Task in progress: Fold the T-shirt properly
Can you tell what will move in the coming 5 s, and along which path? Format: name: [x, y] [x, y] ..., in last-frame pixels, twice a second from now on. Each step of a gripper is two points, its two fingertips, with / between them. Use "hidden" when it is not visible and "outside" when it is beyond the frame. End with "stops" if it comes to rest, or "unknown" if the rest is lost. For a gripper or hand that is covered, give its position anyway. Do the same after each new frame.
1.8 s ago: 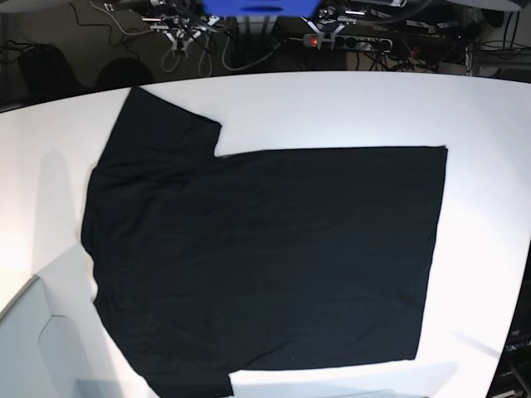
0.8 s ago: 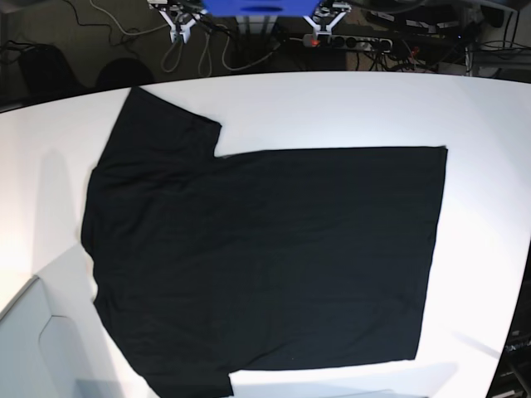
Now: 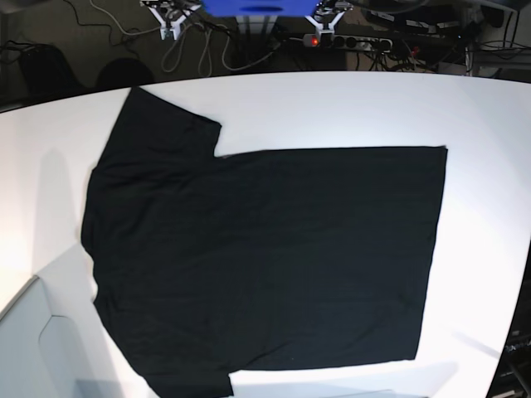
robot's left gripper: [318, 3]/[318, 3] outside outside outside [392, 17]/[392, 17] [441, 58]/[441, 58] [472, 100]/[453, 106] [480, 146]/[463, 151] [472, 149]/[458, 156] [459, 152]/[445, 159] [451, 146]/[439, 151]
robot's right gripper: [178, 12]/[176, 12] [175, 8]/[174, 8] [163, 1]/[162, 1] [146, 8]/[145, 8] [126, 32]/[125, 33] [126, 65]/[123, 66] [146, 94]/[117, 103] [159, 107]/[130, 114] stops

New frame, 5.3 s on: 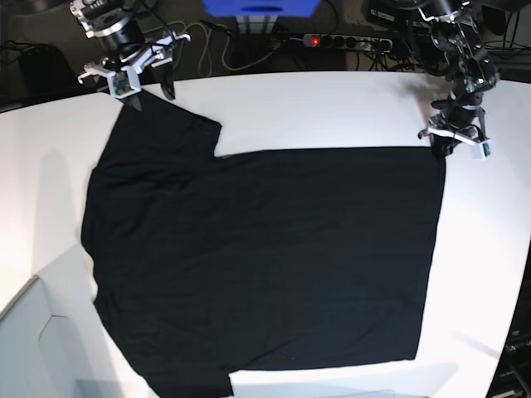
black T-shirt: [253, 251] [253, 251] [253, 251] [253, 251] [253, 251] [252, 247] [252, 241] [255, 230] [259, 217] [265, 210] [263, 224]
robot's left gripper: [446, 144]/[444, 145] [446, 145]/[445, 145] [446, 144]/[445, 144] [446, 144]/[445, 144] [448, 144]/[447, 145] [449, 141]/[448, 142] [450, 135]/[449, 135] [472, 121]/[471, 121] [460, 100]/[459, 100] [471, 95]/[470, 95] [476, 126]/[475, 126]
robot's right gripper: [158, 107]/[130, 114] [157, 113]/[129, 119] [137, 109]/[103, 114] [135, 114]/[102, 115] [132, 115]/[103, 116] [126, 115]/[124, 115] [102, 120]/[100, 120] [105, 99]/[103, 100] [103, 86]/[101, 87] [92, 89]/[90, 90] [87, 137]/[85, 138]

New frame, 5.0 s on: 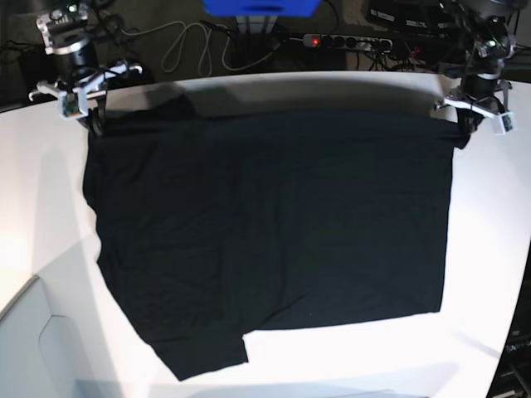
black T-shirt: [263, 224] [264, 243] [264, 249] [264, 252] [264, 255] stops
robot's left gripper: [476, 126]/[475, 126] [489, 163]/[488, 163] [480, 180]/[479, 180] [480, 181]/[479, 181] [484, 186]/[483, 186] [474, 195]/[474, 196] [468, 217]/[467, 217] [471, 221]/[470, 221] [482, 222]/[471, 226] [477, 194]/[457, 202] [472, 171]/[454, 180]
robot's right gripper: [87, 137]/[85, 138] [88, 201]/[86, 202] [105, 243]/[103, 244] [123, 269]/[121, 270] [122, 293]/[120, 293] [119, 289]/[117, 289] [113, 289]/[111, 289] [114, 289]/[112, 289] [119, 273]/[101, 277] [124, 266]/[98, 271] [113, 252]/[84, 258]

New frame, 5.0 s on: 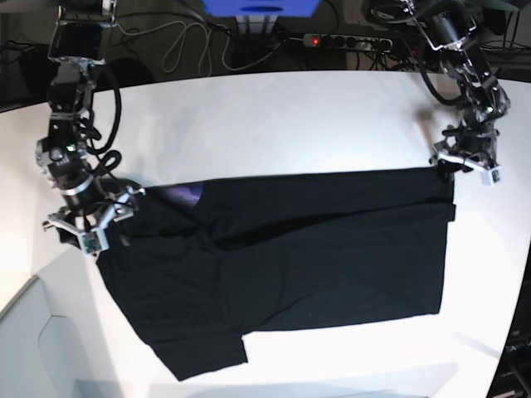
black T-shirt: [264, 259] [265, 258] [267, 257] [268, 257] [267, 254] [265, 243] [263, 228] [260, 218] [261, 204] [260, 193] [260, 186]
robot's left gripper: [472, 170]/[454, 179] [464, 172]/[457, 176] [461, 173]/[460, 174] [461, 172]/[460, 173] [464, 171]/[463, 172] [466, 157]/[465, 157] [483, 204]/[481, 205] [485, 160]/[484, 160] [470, 126]/[469, 127] [469, 113]/[468, 114] [466, 113]/[465, 114]
robot's right gripper: [117, 252]/[88, 259] [74, 220]/[46, 223] [99, 195]/[73, 201] [100, 196]/[87, 199] [84, 205]/[82, 206] [80, 188]/[78, 189] [54, 240]/[52, 241] [52, 191]/[50, 192] [59, 150]/[57, 151] [61, 131]/[59, 132] [67, 123]/[55, 128]

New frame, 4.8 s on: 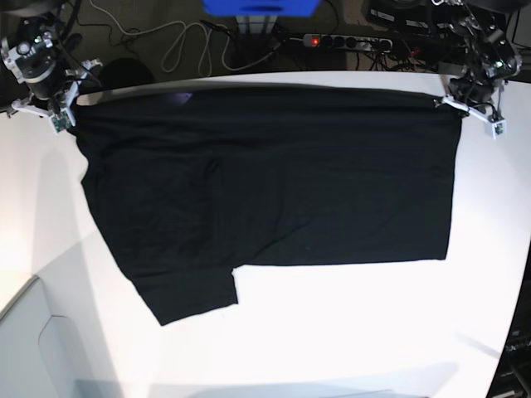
black T-shirt: [260, 187] [259, 185] [259, 184] [259, 184] [259, 184] [259, 184] [259, 184] [259, 184] [259, 184] [258, 183] [261, 169]
robot's left gripper: [466, 113]/[465, 114] [465, 110]/[464, 111] [473, 102]/[456, 107] [507, 114]/[482, 125] [512, 170]/[489, 185] [492, 207]/[468, 219] [477, 238]/[450, 247] [464, 233]/[438, 240] [457, 234]/[441, 238] [449, 234]/[448, 235] [469, 219]/[468, 219]
robot's right gripper: [62, 126]/[60, 127] [73, 121]/[49, 131] [65, 134]/[41, 143] [54, 165]/[28, 171] [100, 238]/[71, 247] [126, 278]/[101, 281] [126, 274]/[101, 273] [123, 267]/[98, 266] [111, 264]/[109, 264] [111, 263]/[110, 263] [87, 262]/[85, 262]

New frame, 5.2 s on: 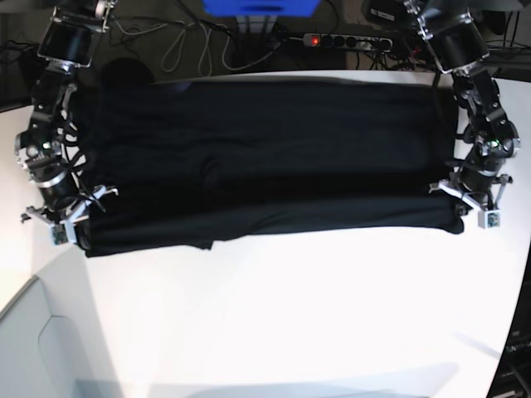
black T-shirt: [262, 161] [261, 147] [258, 141] stops
robot's left gripper: [470, 213]/[468, 213] [474, 188]/[473, 188] [456, 157]/[455, 157] [481, 160]/[464, 166] [485, 181]/[468, 188] [479, 180]/[458, 189] [463, 192]/[440, 200] [454, 193]/[452, 193] [465, 204]/[464, 205] [471, 198]/[469, 198] [473, 190]/[472, 191]
robot's right gripper: [77, 253]/[75, 253] [81, 214]/[79, 214] [89, 200]/[69, 204] [87, 211]/[62, 217] [88, 212]/[63, 218] [89, 212]/[64, 218] [89, 213]/[63, 219] [88, 215]/[63, 222] [84, 235]/[59, 240] [117, 244]/[91, 255] [131, 228]/[107, 238]

